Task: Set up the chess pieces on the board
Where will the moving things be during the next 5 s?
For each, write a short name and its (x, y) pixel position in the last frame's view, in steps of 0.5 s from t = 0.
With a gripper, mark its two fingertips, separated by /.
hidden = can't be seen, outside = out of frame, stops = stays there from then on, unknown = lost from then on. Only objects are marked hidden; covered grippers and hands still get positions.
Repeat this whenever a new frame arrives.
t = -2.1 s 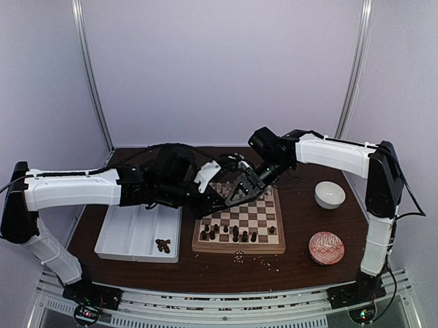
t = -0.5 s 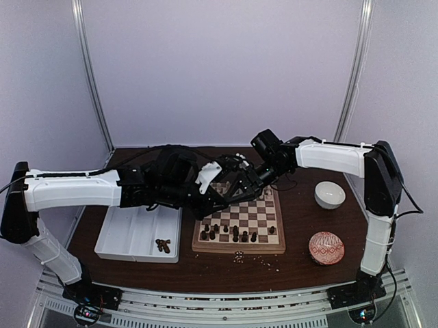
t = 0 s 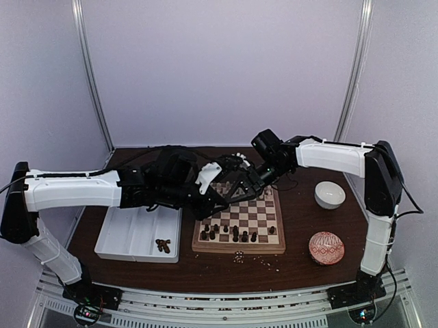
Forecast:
dark chess pawn: (227, 202) (253, 217) (272, 229) (264, 224) (262, 229) stops
dark chess pawn: hidden hidden hidden hidden hidden hidden (169, 202) (169, 202) hidden hidden (162, 211)
robot's left gripper: (223, 201)/(227, 206) (194, 189)/(202, 194) (181, 185)/(189, 189) (176, 189)/(184, 192) (166, 192)/(175, 194) (166, 192)/(175, 194) (157, 206)/(165, 208) (164, 198)/(171, 200) (167, 201)/(174, 203) (165, 207)/(167, 208) (168, 198)/(170, 198)
robot's right gripper: (227, 201)/(227, 201) (257, 202)/(257, 201) (276, 236)/(276, 233) (263, 221)/(264, 219) (262, 229)/(262, 227) (262, 232)/(263, 226) (265, 209)/(267, 201) (268, 210)/(270, 202) (269, 210)/(270, 203) (268, 213)/(269, 206) (259, 200)/(260, 194)

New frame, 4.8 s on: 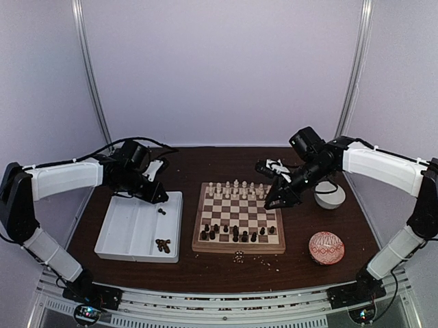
dark chess pawn: (166, 199) (190, 191) (208, 196) (207, 202) (205, 208) (207, 210) (216, 204) (222, 207) (222, 209) (217, 207) (216, 206)
robot's left gripper: (165, 198)/(167, 199) (189, 192)/(190, 192) (209, 200)/(211, 202) (199, 210)/(200, 212) (198, 215)/(200, 218) (211, 206)/(212, 208) (216, 200)/(218, 201) (222, 207)/(228, 206) (221, 210)/(228, 208) (212, 208)/(234, 206) (194, 179)/(217, 184)
robot's right gripper: (266, 207)/(266, 201) (248, 197)/(248, 189) (267, 212)/(267, 203) (270, 219)/(270, 209) (269, 220)/(269, 211) (269, 220)/(269, 211) (270, 217)/(270, 209) (271, 216)/(271, 207) (270, 217)/(271, 209) (269, 217)/(270, 209) (264, 202)/(266, 195)

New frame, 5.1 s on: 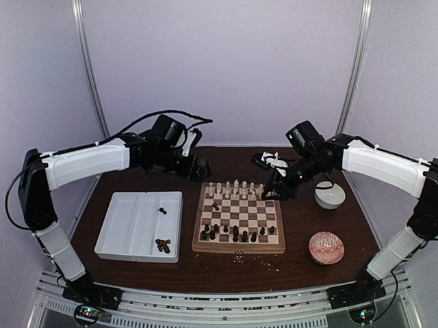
dark chess pawn: (216, 206) (216, 206) (216, 206) (216, 208) (216, 208) (214, 212) (213, 213) (216, 212) (235, 204) (242, 188) (243, 190)
robot's left gripper: (188, 167)/(210, 174) (202, 173)/(204, 185) (218, 195)/(217, 206) (219, 203)/(218, 213) (218, 205)/(216, 214) (213, 207)/(212, 216) (214, 211)/(213, 216) (216, 211)/(216, 214) (235, 205)/(236, 207) (241, 189)/(240, 191) (240, 192)/(239, 193)
robot's right gripper: (262, 198)/(265, 190) (252, 193)/(256, 185) (265, 200)/(267, 192) (265, 201)/(267, 193) (265, 202)/(267, 195) (265, 204)/(267, 197) (265, 203)/(267, 197) (266, 199)/(268, 192) (266, 200)/(267, 192) (259, 203)/(254, 188) (250, 197)/(246, 182)

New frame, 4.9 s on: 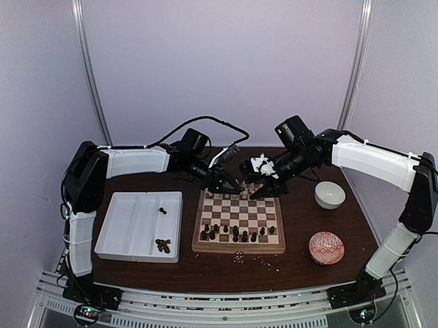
dark chess pawn: (243, 189) (245, 193) (247, 197) (249, 200) (257, 211) (253, 224) (253, 229) stops
robot's left gripper: (240, 191)/(239, 193) (240, 192)/(239, 193) (240, 192)/(239, 192) (230, 188)/(229, 190) (213, 176)/(216, 180) (200, 169)/(208, 173) (177, 162)/(196, 170) (174, 162)/(194, 170) (172, 163)/(193, 171) (151, 144)/(162, 144) (152, 200)/(161, 202)
robot's right gripper: (250, 198)/(246, 184) (244, 199)/(240, 186) (241, 192)/(240, 187) (250, 197)/(249, 194) (264, 211)/(263, 208) (255, 225)/(254, 222) (257, 228)/(256, 226) (256, 228)/(254, 225) (255, 231)/(253, 225) (267, 195)/(266, 186) (278, 196)/(279, 189)

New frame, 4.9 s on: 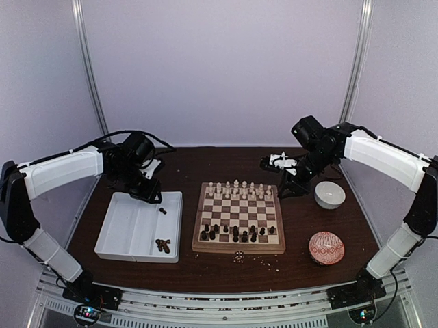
dark chess pawn: (162, 211) (162, 211) (162, 211) (162, 211) (164, 210) (176, 208) (207, 204) (214, 204) (219, 204) hidden hidden
robot's left gripper: (152, 198)/(161, 201) (160, 211)/(170, 209) (160, 209)/(168, 204) (163, 211)/(170, 207) (165, 210)/(167, 209) (177, 208)/(179, 208) (210, 205)/(211, 205) (218, 208)/(219, 207) (219, 205)/(220, 204) stops
robot's right gripper: (279, 197)/(280, 189) (275, 201)/(276, 194) (275, 202)/(276, 194) (275, 202)/(276, 195) (275, 203)/(275, 196) (273, 204)/(273, 197) (271, 204)/(270, 196) (234, 204)/(229, 190) (227, 206)/(221, 193) (225, 212)/(221, 202) (223, 207)/(221, 202)

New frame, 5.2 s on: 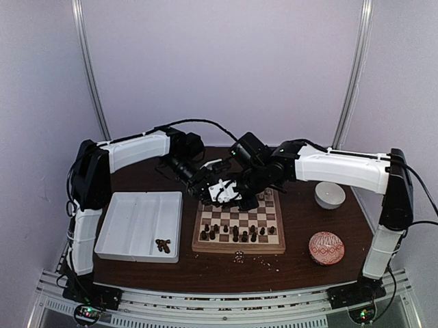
dark chess pawn: hidden hidden (237, 187) (236, 186) (235, 184) (243, 184) (246, 215) (243, 223) (244, 227) stops
robot's left gripper: (220, 205)/(221, 203) (200, 185)/(203, 187) (221, 171)/(224, 178) (234, 173)/(236, 179) (236, 177)/(237, 179) (241, 179)/(242, 181) (245, 215)/(246, 217) (243, 221)/(244, 223) (245, 225)/(245, 227) (245, 228)/(246, 230) (245, 228)/(246, 232)
robot's right gripper: (224, 208)/(222, 203) (235, 193)/(235, 189) (236, 188)/(236, 186) (235, 188)/(235, 185) (235, 188)/(235, 184) (281, 205)/(281, 196) (292, 205)/(294, 196) stops

